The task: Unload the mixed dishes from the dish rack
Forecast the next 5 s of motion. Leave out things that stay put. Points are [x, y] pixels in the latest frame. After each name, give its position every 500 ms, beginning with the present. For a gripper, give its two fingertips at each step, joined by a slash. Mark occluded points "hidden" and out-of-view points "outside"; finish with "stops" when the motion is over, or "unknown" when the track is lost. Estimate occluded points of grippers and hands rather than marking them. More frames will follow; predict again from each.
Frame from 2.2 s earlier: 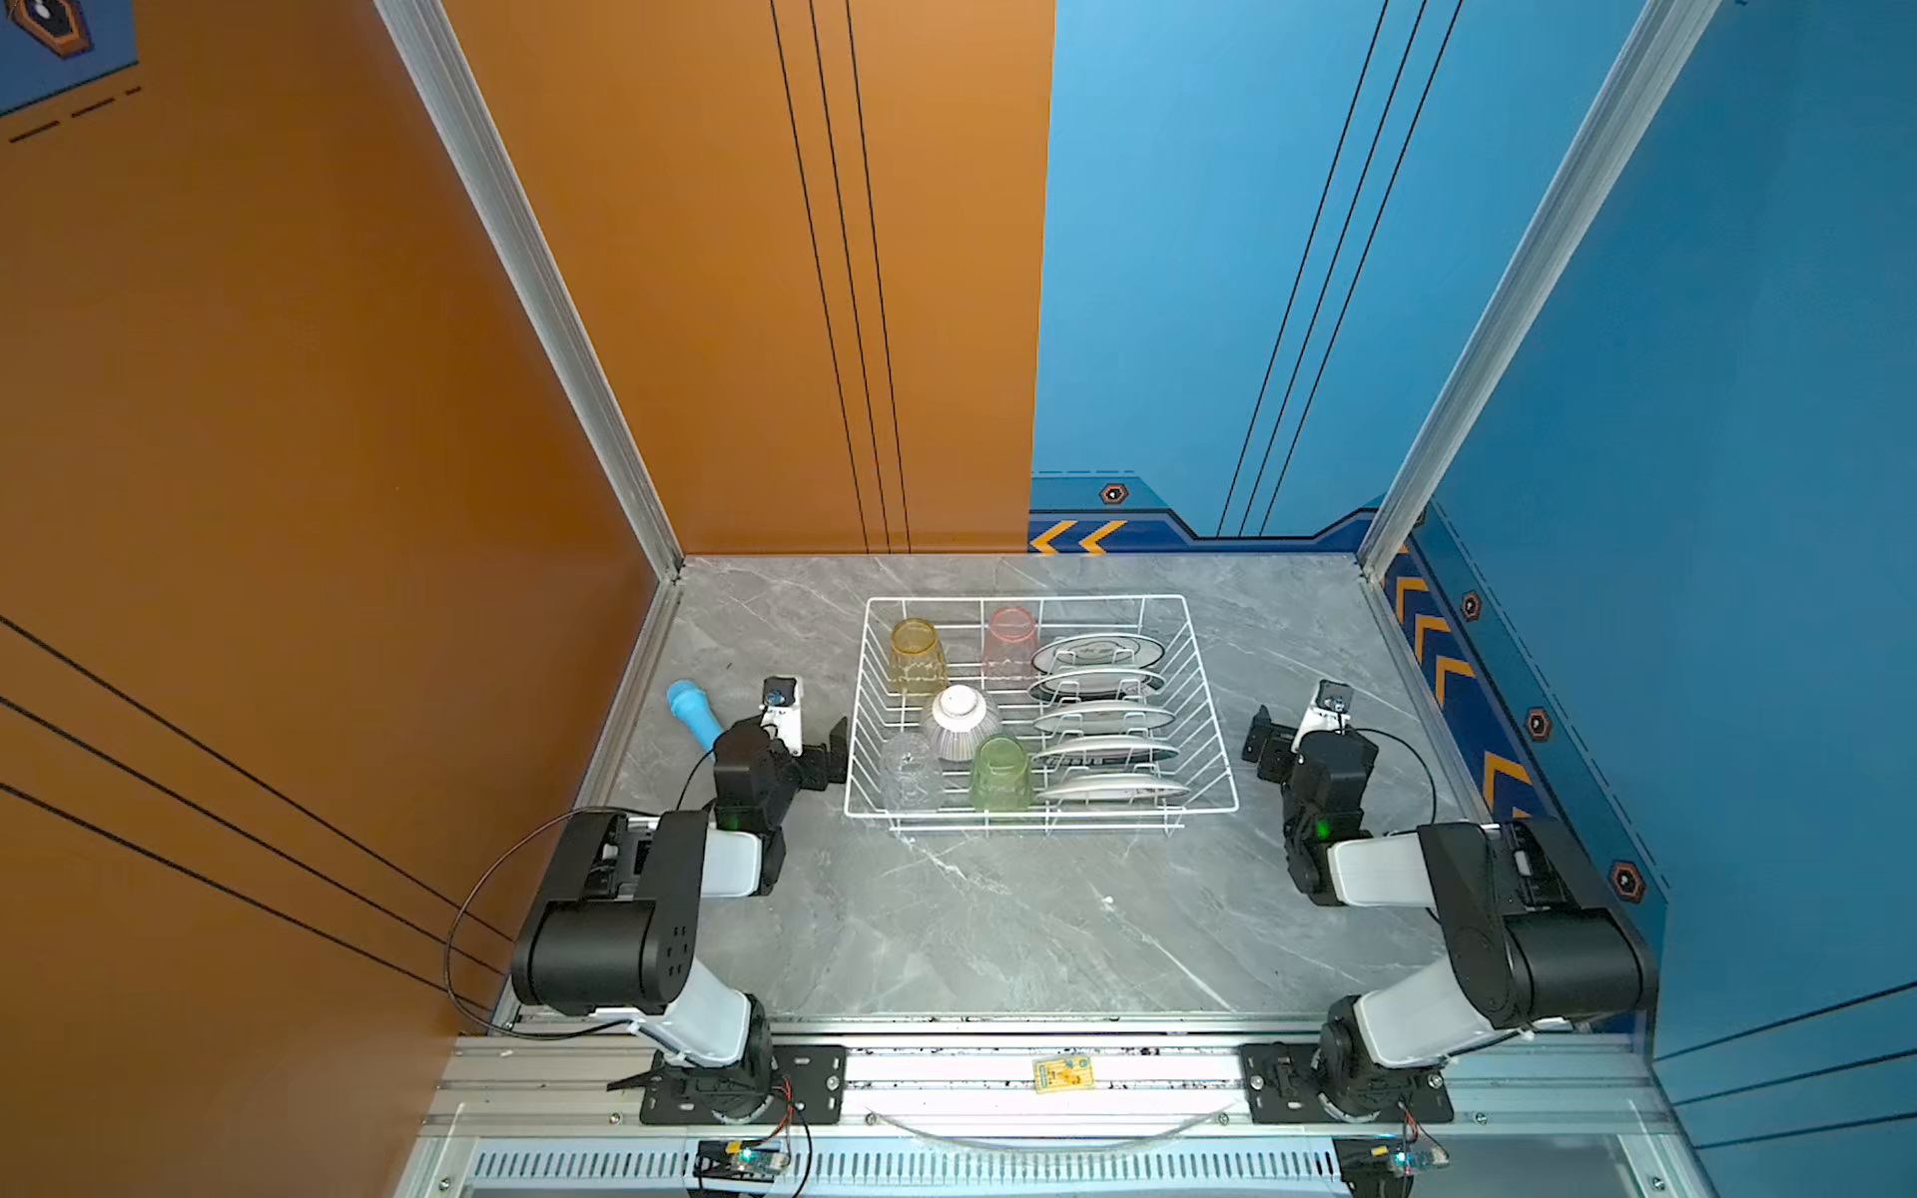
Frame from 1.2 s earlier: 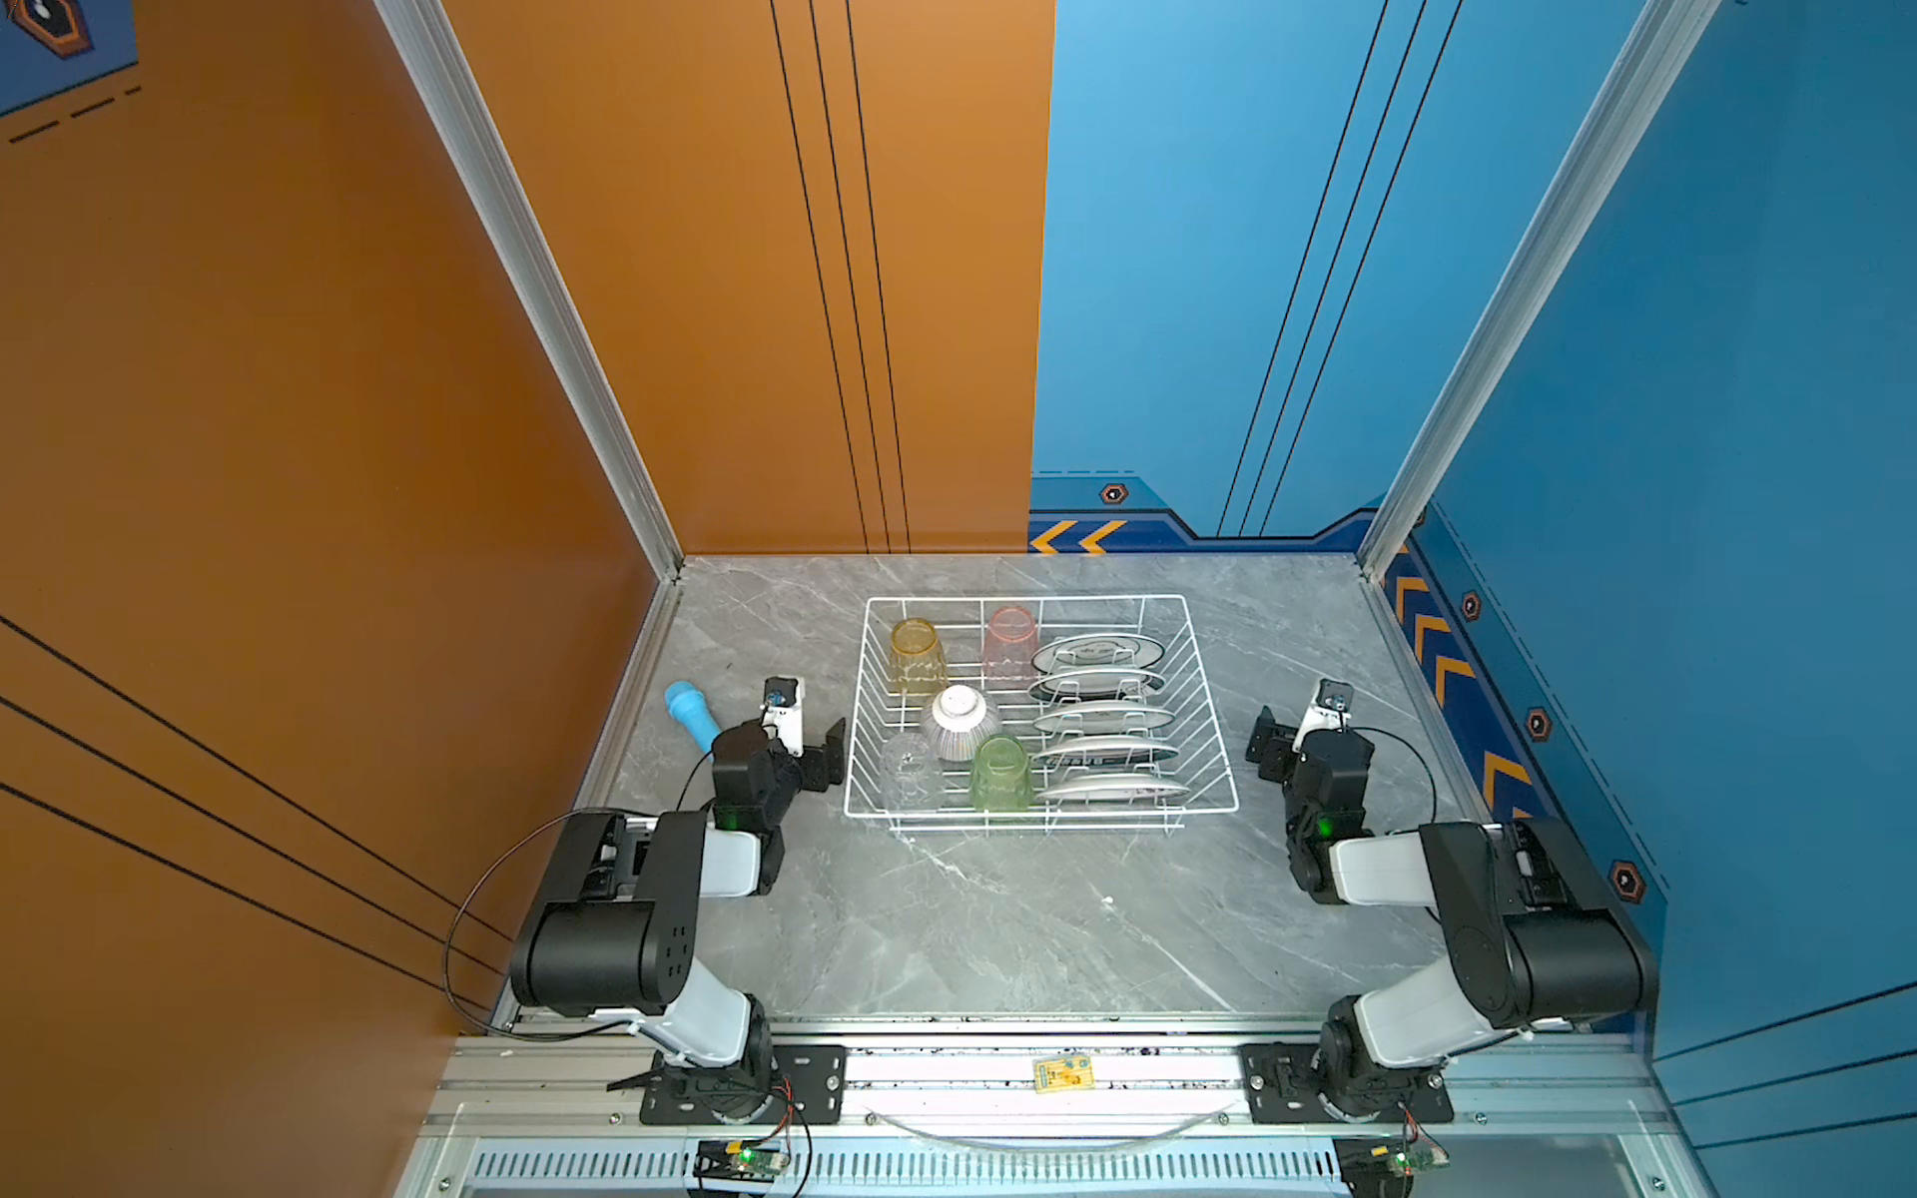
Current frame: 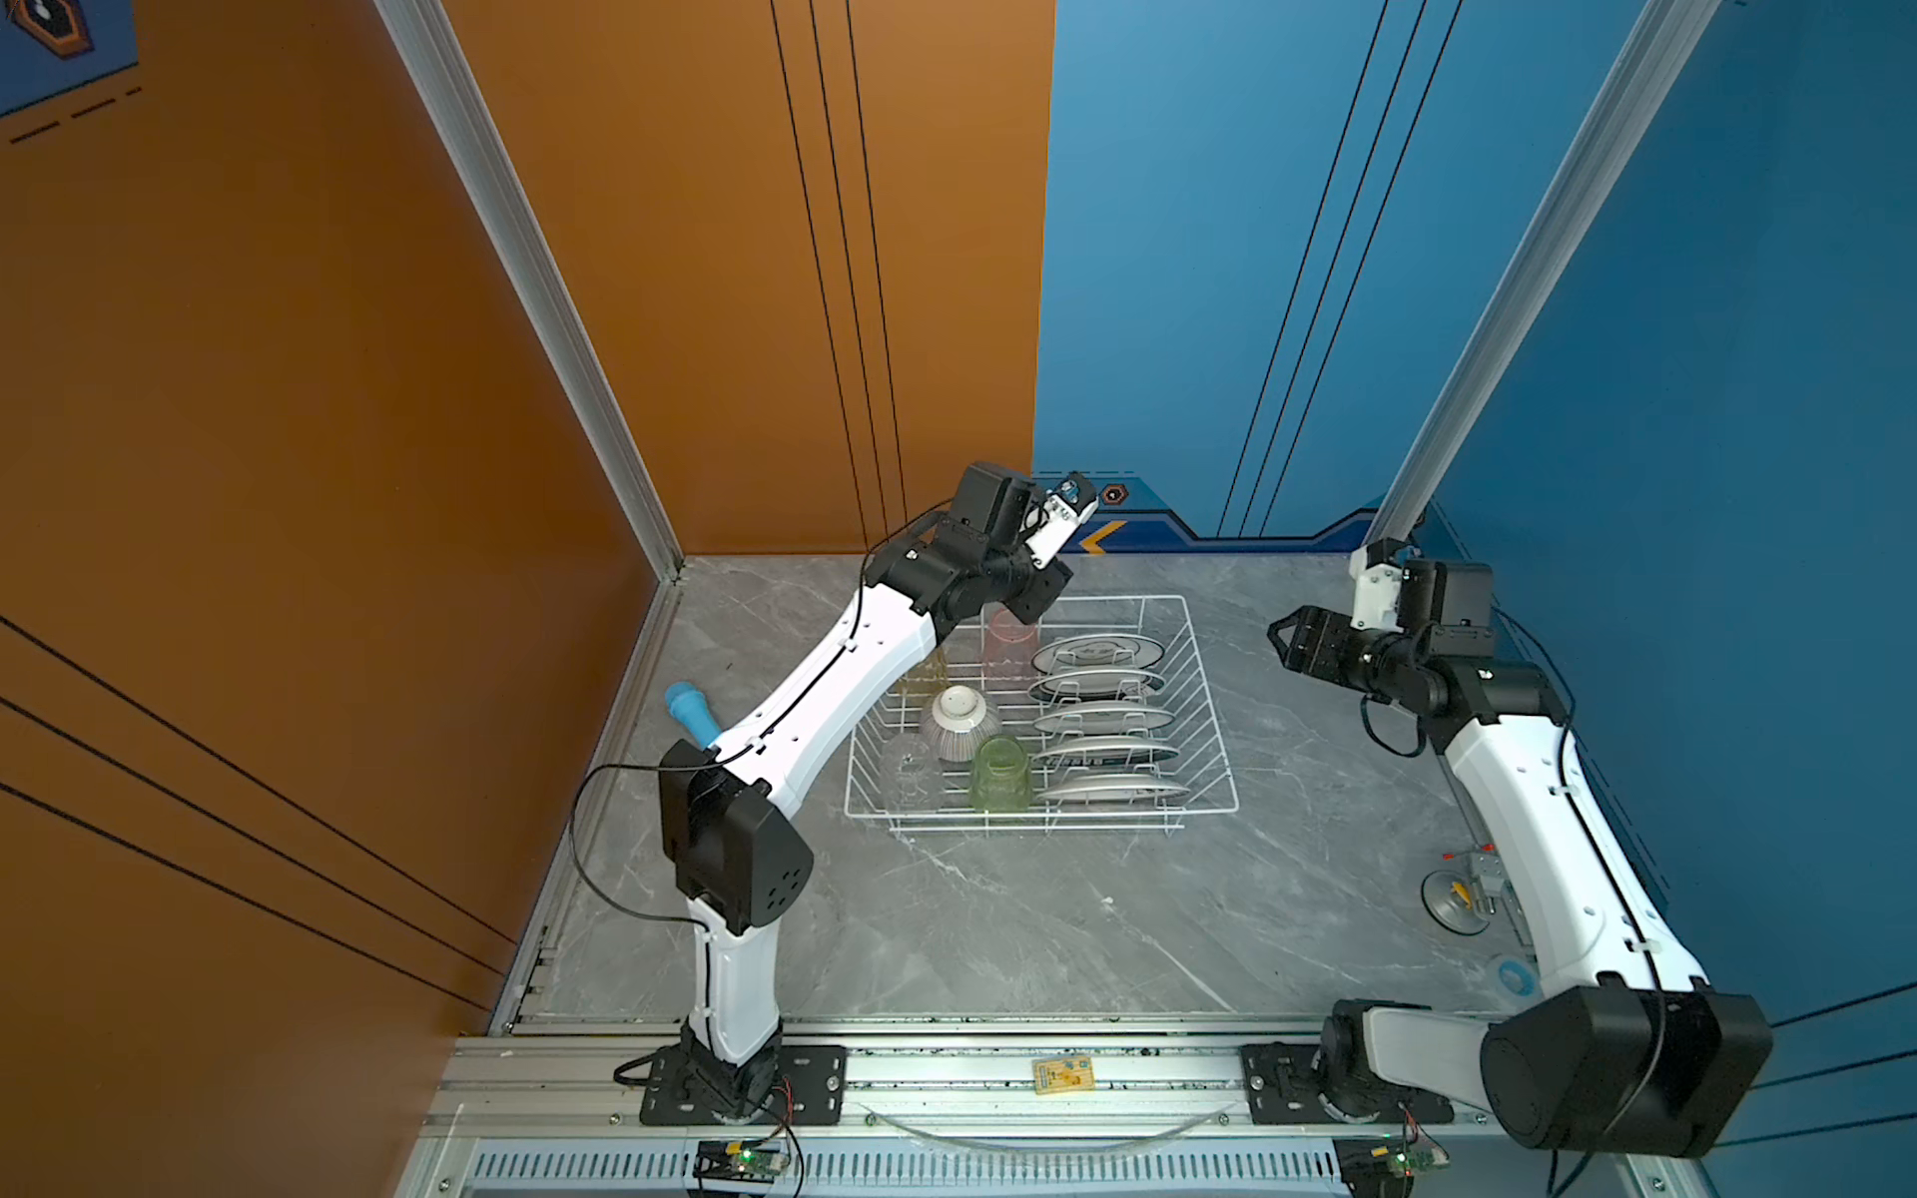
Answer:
white plate with thin dark rim and centre motif: [1096, 653] [1096, 653] [1096, 653] [1096, 653] [1096, 651] [1096, 648] [1097, 644] [1104, 640] [1118, 613] [1133, 585] [1156, 563]
robot's left gripper: [1040, 553]/[1065, 578] [1094, 603]/[1107, 628] [1097, 611]/[1108, 634] [1099, 622]/[1109, 643] [1097, 627]/[1103, 640] [1093, 618]/[1095, 625] [1089, 613]/[1090, 617] [1091, 609]/[1092, 612] [1086, 544]/[1088, 546] [1061, 530]/[1063, 531] [1094, 553]/[1096, 553]
robot's right gripper: [1275, 630]/[1328, 646] [1236, 634]/[1290, 645] [1236, 634]/[1290, 645] [1236, 635]/[1290, 645] [1238, 634]/[1292, 645] [1245, 631]/[1299, 642] [1245, 639]/[1300, 649] [1248, 638]/[1303, 649] [1250, 633]/[1299, 647] [1215, 622]/[1236, 637] [1213, 600]/[1226, 618]

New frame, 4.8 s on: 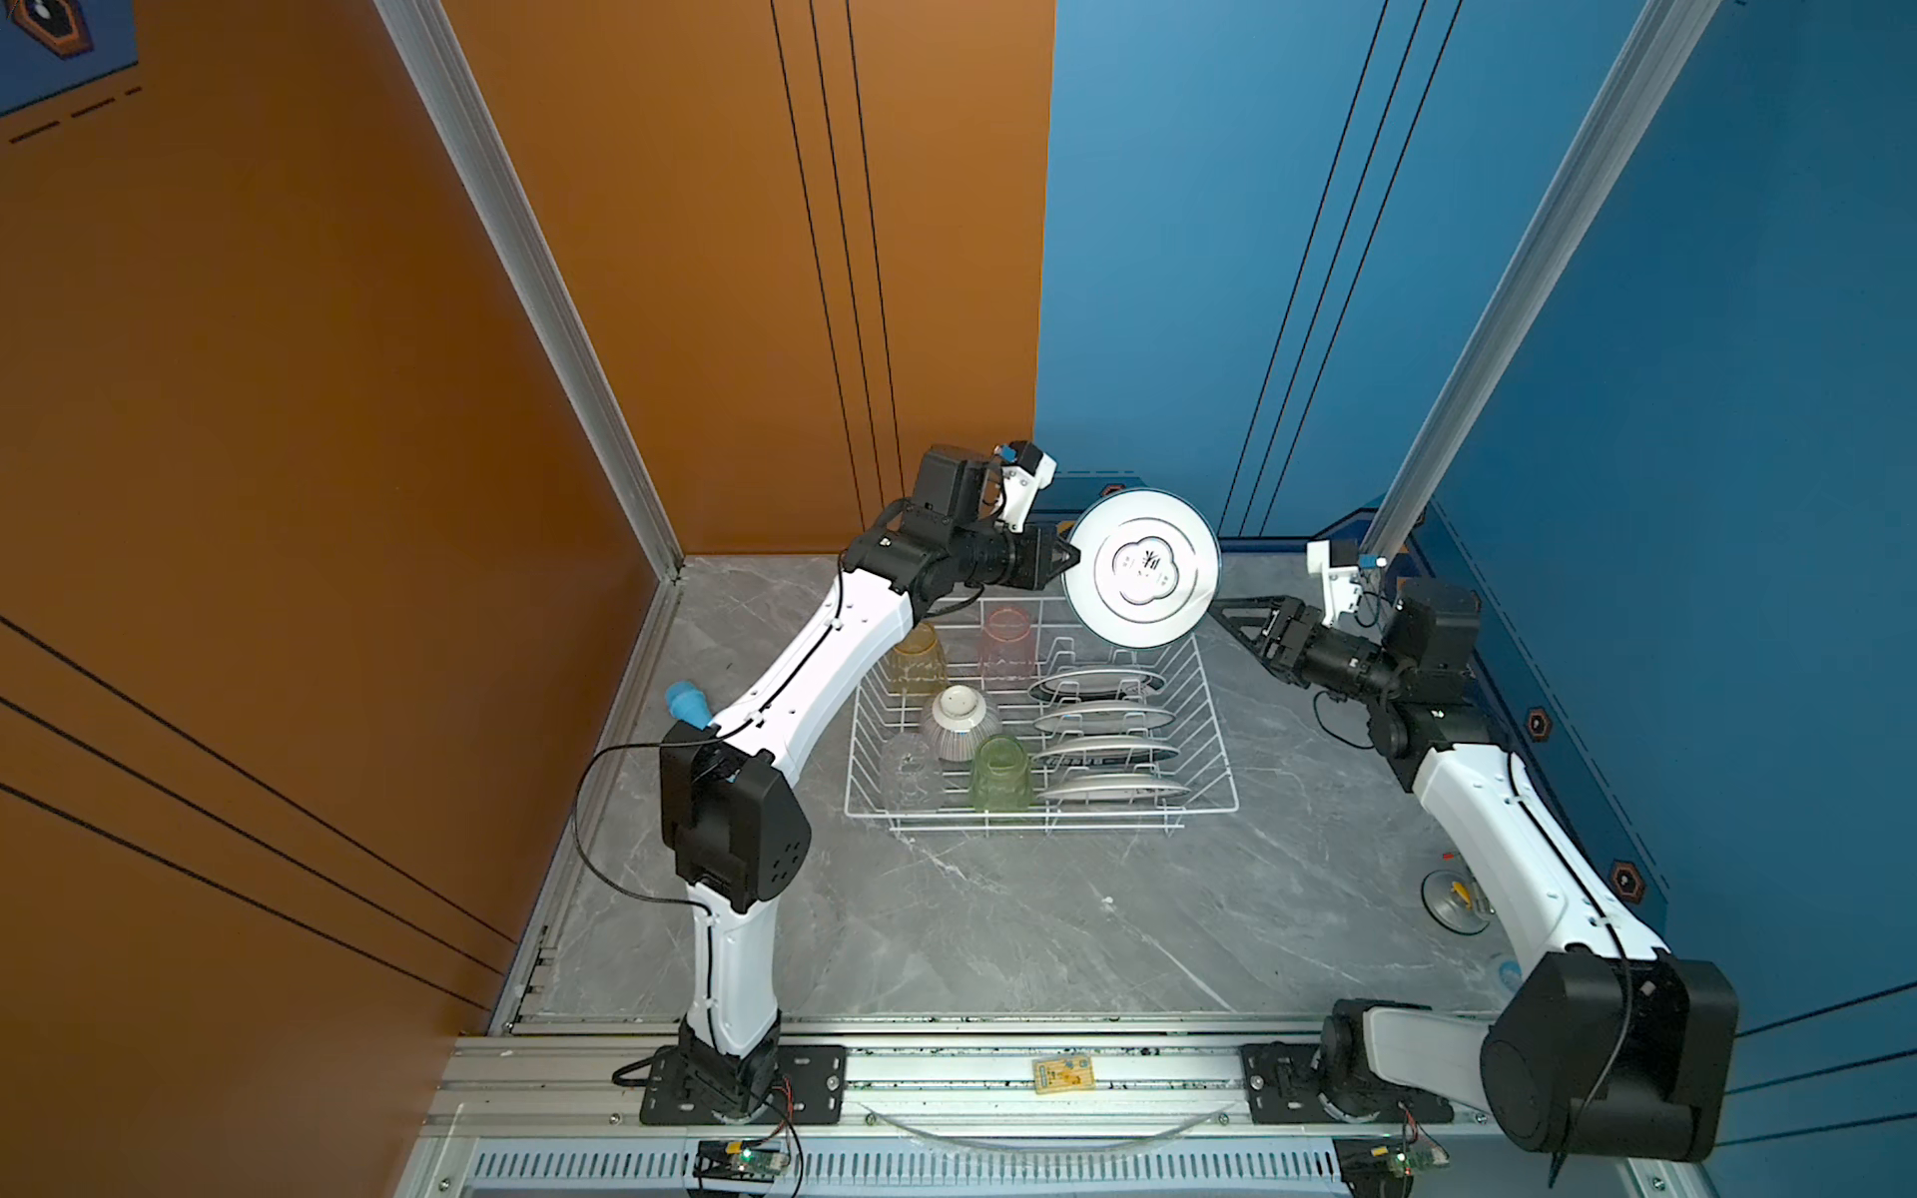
white plate with thin dark rim and centre motif: [1141, 569] [1172, 557] [1180, 558] [1206, 576] [1278, 654] [1299, 691] [1288, 699] [1276, 707] stops
robot's left gripper: [1078, 556]/[1080, 556] [1102, 551]/[1104, 551] [1110, 556]/[1112, 555] [1096, 576]/[1113, 577] [1034, 599]/[1058, 610] [1043, 612]/[1066, 626] [1051, 626]/[1075, 645] [1050, 632]/[1075, 651] [1049, 643]/[1073, 663] [1075, 660]/[1094, 685] [1095, 653]/[1107, 673]
robot's right gripper: [1213, 606]/[1228, 622] [1214, 595]/[1223, 611] [1220, 582]/[1221, 586] [1252, 589]/[1252, 590] [1360, 678]/[1360, 679] [1327, 722]/[1328, 723] [1308, 722]/[1311, 726] [1304, 733]/[1313, 749] [1311, 743]/[1332, 772] [1319, 719]/[1353, 746] [1309, 702]/[1346, 727]

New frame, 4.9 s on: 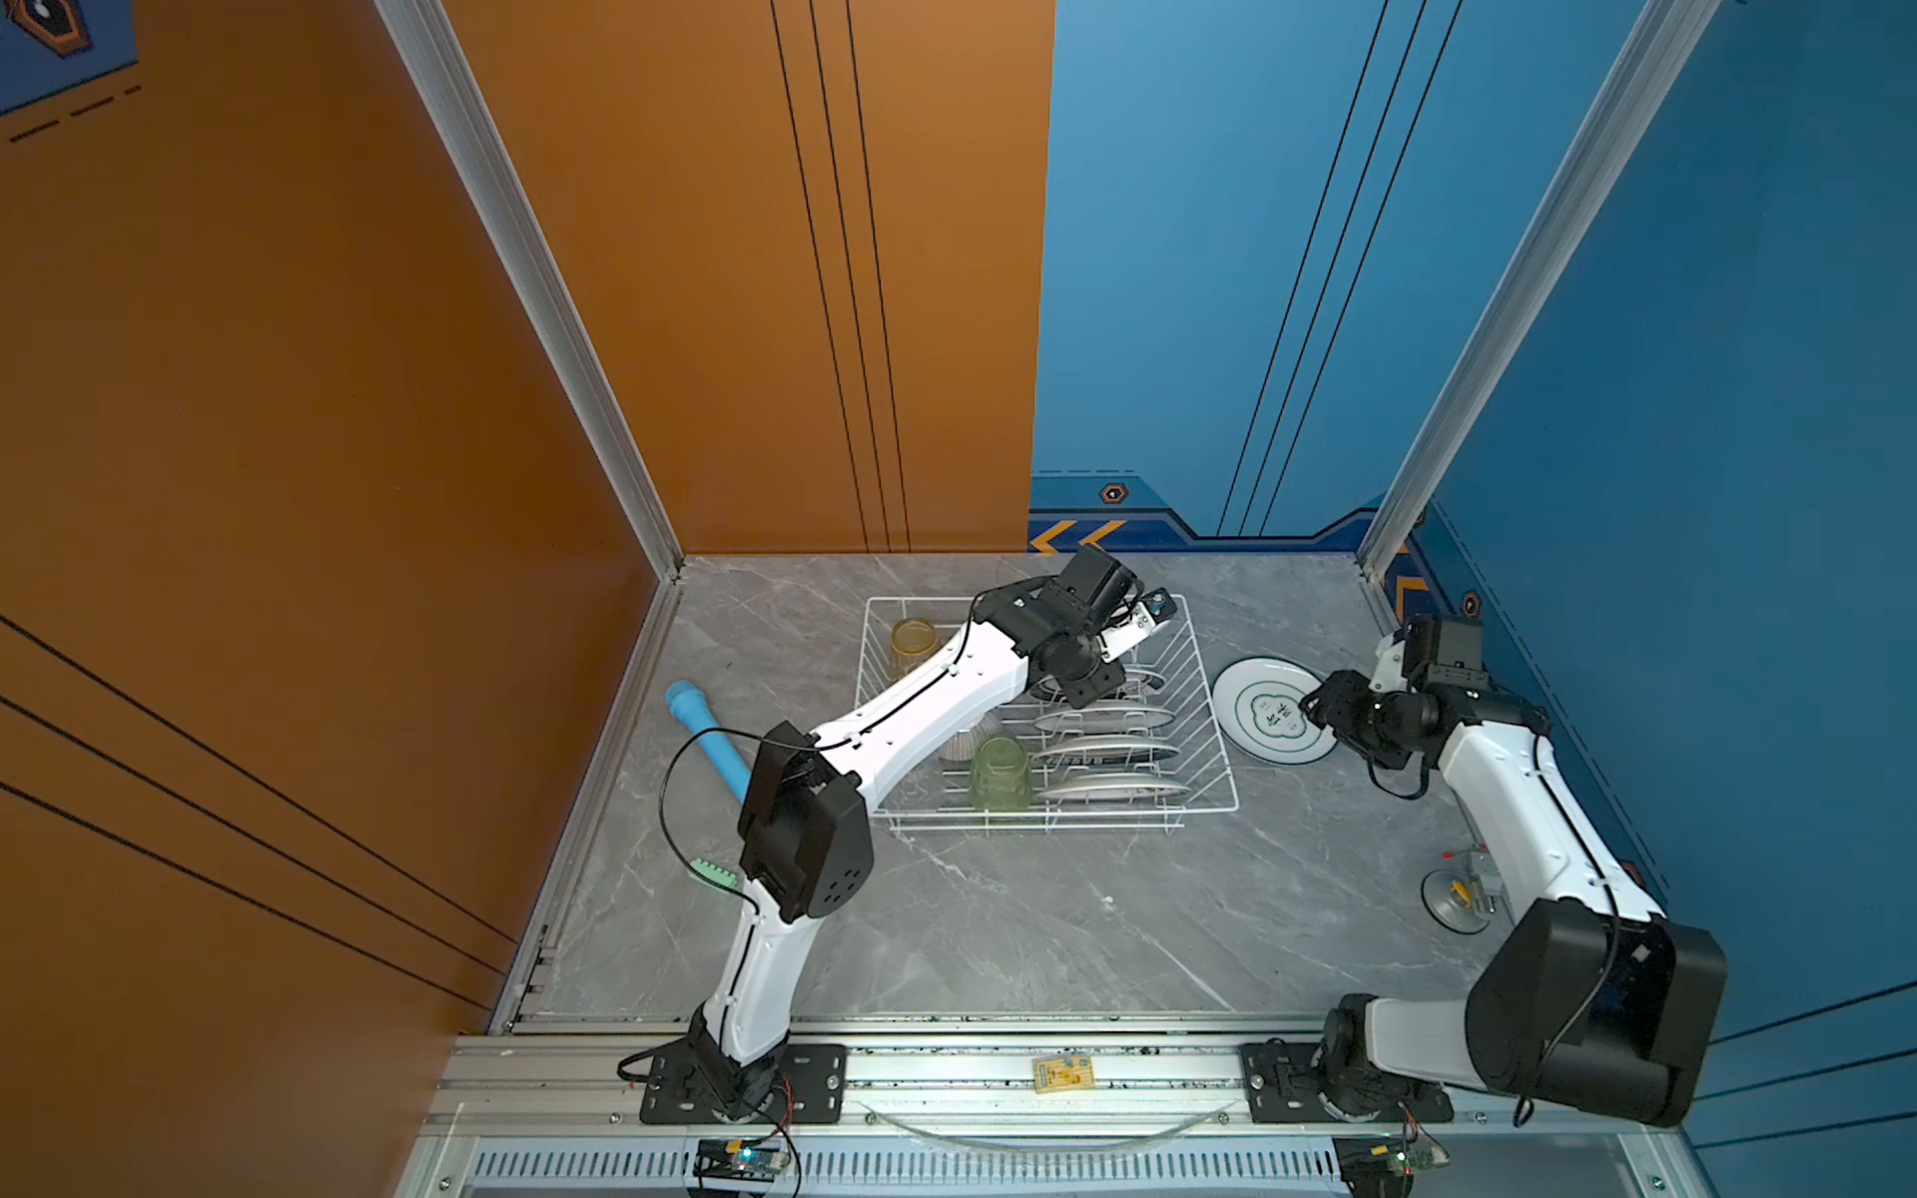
white plate with green and red rim: [1096, 686] [1096, 684] [1101, 674] [1112, 651] [1123, 628] [1127, 596] [1136, 570] [1162, 566] [1168, 557] [1174, 554] [1225, 614]
robot's left gripper: [1092, 654]/[1106, 677] [1099, 665]/[1105, 677] [1097, 653]/[1097, 658] [1095, 651]/[1096, 653] [1093, 612]/[1094, 614] [1070, 559]/[1072, 562] [1080, 575]/[1082, 576] [1095, 564]/[1097, 564] [1099, 561]/[1101, 561] [1093, 571]/[1106, 573] [1038, 622]/[1059, 635]
robot's right gripper: [1306, 705]/[1343, 730] [1314, 698]/[1351, 723] [1314, 697]/[1351, 722] [1313, 695]/[1350, 720] [1309, 692]/[1345, 716] [1256, 648]/[1280, 664] [1208, 620]/[1220, 632] [1208, 609]/[1216, 621] [1210, 595]/[1211, 597] [1218, 592]/[1218, 593] [1336, 639]/[1336, 640]

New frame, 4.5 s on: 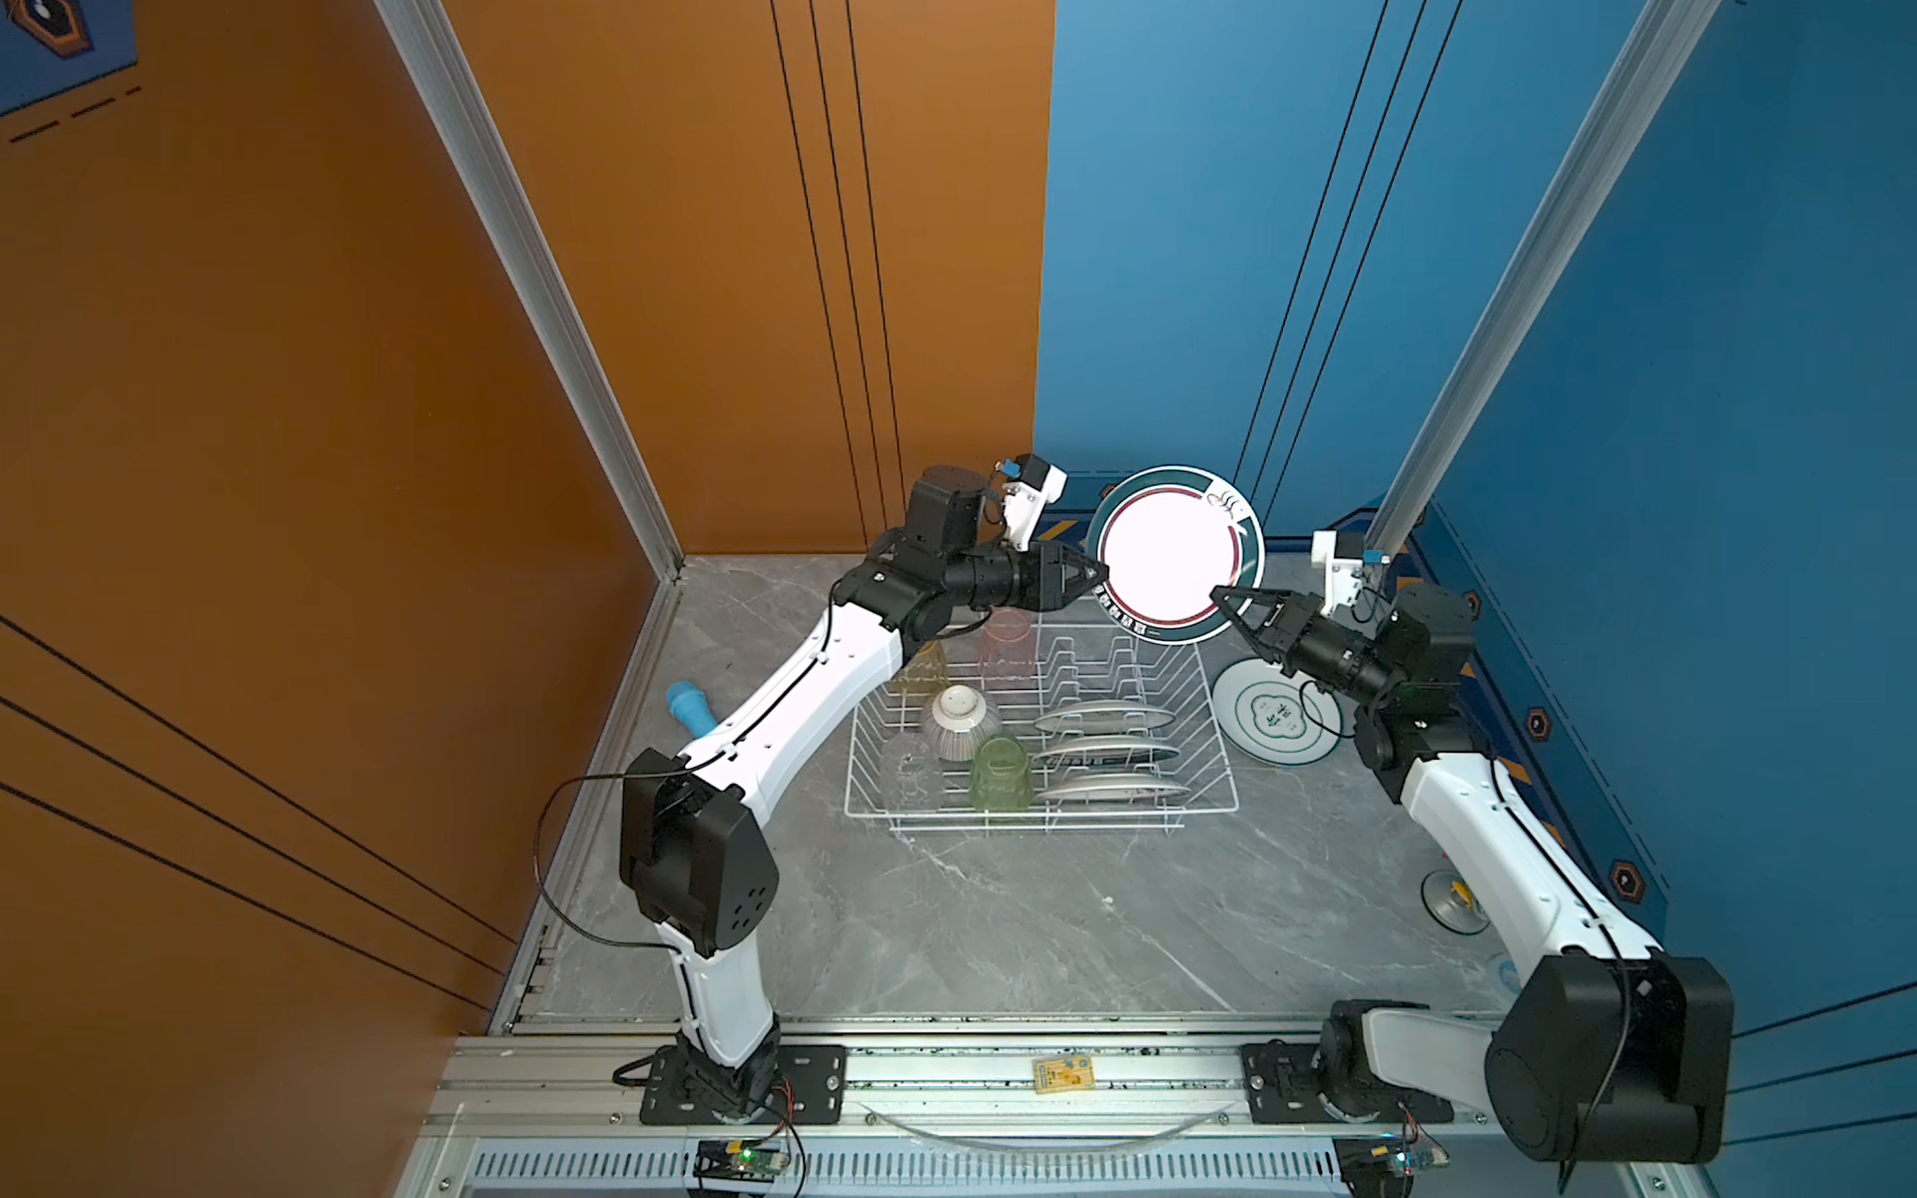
white plate with green and red rim: [1174, 554] [1225, 614] [1277, 674] [1291, 704] [1288, 707] stops
robot's left gripper: [1093, 571]/[1106, 573] [1038, 622]/[1059, 635] [1048, 646]/[1068, 665] [1048, 653]/[1068, 671] [1054, 653]/[1074, 671] [1053, 659]/[1072, 677] [1053, 663]/[1073, 681] [1054, 680]/[1072, 699] [1052, 682]/[1070, 701] [1050, 685]/[1068, 705] [1085, 703]/[1099, 727]
robot's right gripper: [1218, 592]/[1218, 593] [1336, 639]/[1336, 640] [1342, 713]/[1342, 714] [1326, 736]/[1326, 737] [1318, 736]/[1320, 739] [1311, 738]/[1321, 758] [1310, 747]/[1328, 775] [1320, 744]/[1357, 774] [1303, 730]/[1343, 759] [1292, 731]/[1334, 758] [1330, 688]/[1375, 717]

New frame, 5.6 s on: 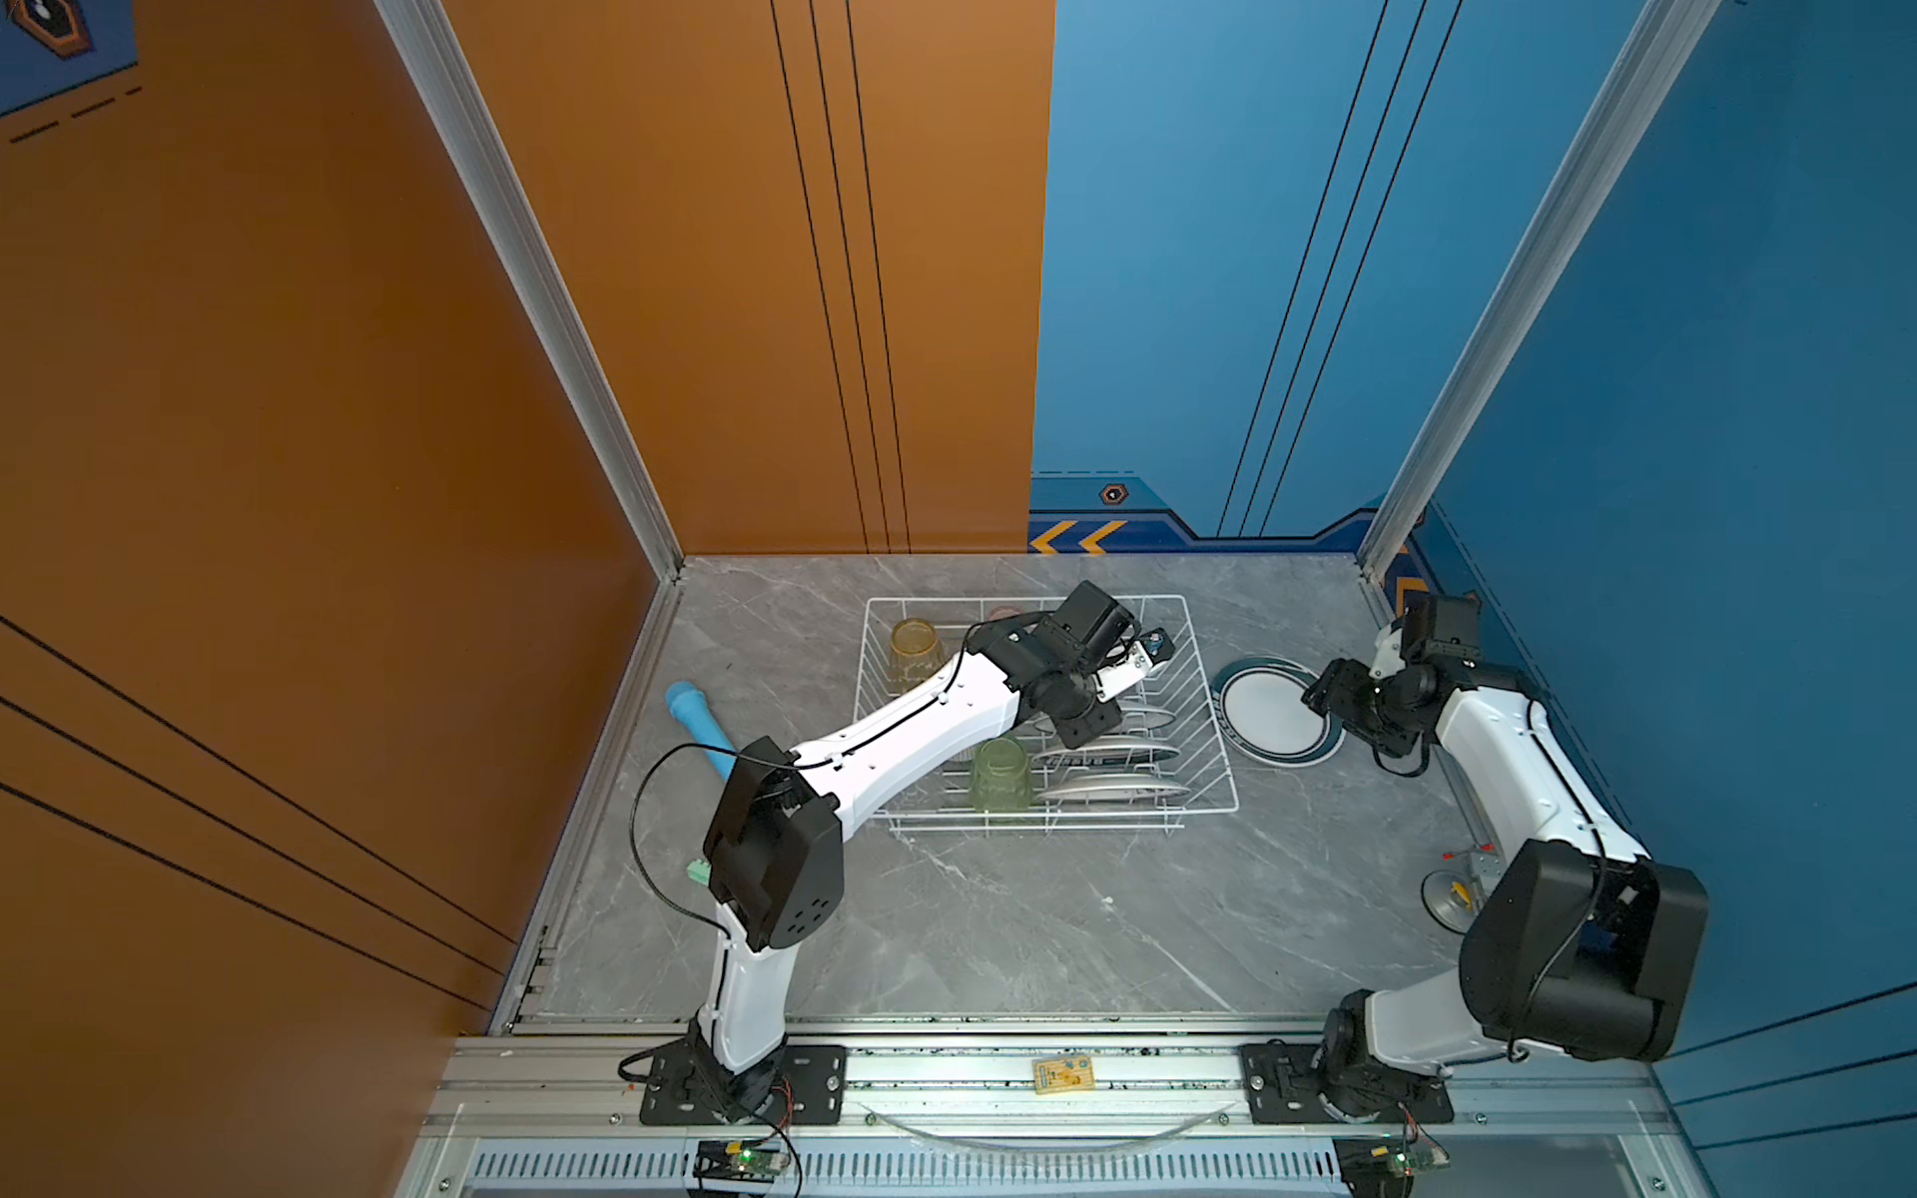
white plate with thin dark rim and centre motif: [1102, 719] [1105, 716] [1108, 713] [1113, 703] [1112, 691] [1117, 641] [1109, 592] [1148, 566] [1163, 570] [1192, 574] [1301, 611]
robot's left gripper: [1091, 695]/[1104, 718] [1105, 693]/[1114, 711] [1102, 680]/[1105, 688] [1100, 679]/[1102, 684] [1096, 677]/[1097, 680] [1084, 624]/[1086, 627] [1067, 588]/[1070, 589] [1091, 563]/[1094, 564] [1111, 576]/[1113, 576] [1108, 591]/[1126, 593] [1054, 626]/[1081, 641]
robot's right gripper: [1309, 698]/[1354, 725] [1304, 705]/[1348, 732] [1301, 705]/[1345, 732] [1302, 704]/[1346, 730] [1301, 703]/[1345, 730] [1293, 685]/[1334, 710] [1233, 645]/[1255, 658] [1202, 618]/[1214, 629] [1197, 598]/[1198, 600] [1211, 601]/[1212, 602] [1341, 642]/[1342, 644]

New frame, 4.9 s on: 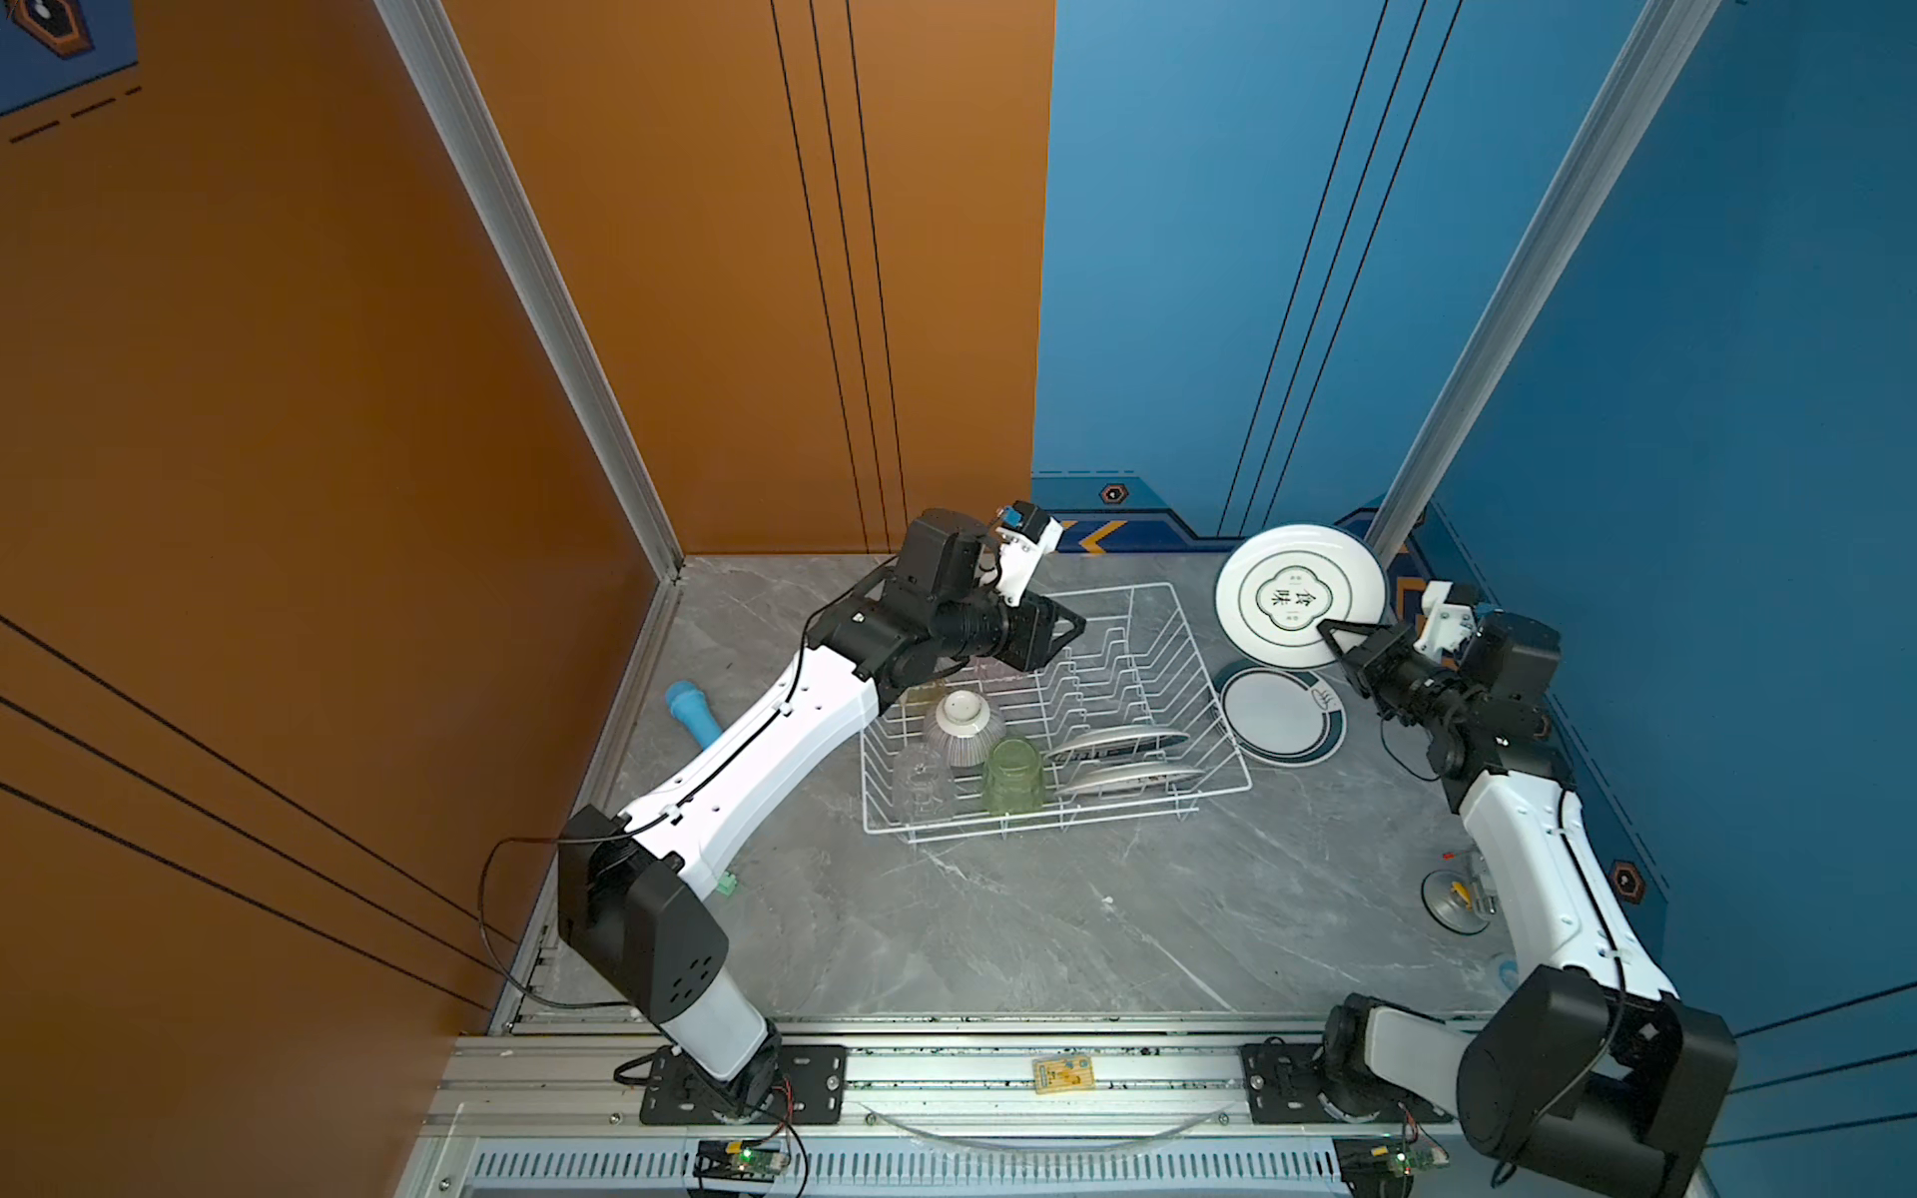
white plate with thin dark rim and centre motif: [1300, 596] [1306, 671] [1295, 691] [1290, 700] stops
robot's left gripper: [1058, 617]/[1084, 628] [1039, 649]/[1067, 669] [1057, 642]/[1084, 664] [1062, 650]/[1088, 673] [1063, 653]/[1089, 677] [1066, 657]/[1092, 682] [1073, 673]/[1096, 699] [1107, 703]/[1125, 733] [1103, 703]/[1120, 733] [1091, 694]/[1109, 724] [1084, 698]/[1101, 728]
robot's right gripper: [1324, 628]/[1325, 629] [1330, 698]/[1332, 700] [1317, 719]/[1318, 721] [1310, 719]/[1313, 724] [1300, 727]/[1313, 751] [1300, 742]/[1321, 768] [1311, 741]/[1337, 766] [1343, 709]/[1387, 742] [1339, 721]/[1388, 754] [1314, 721]/[1364, 749] [1299, 715]/[1349, 741]

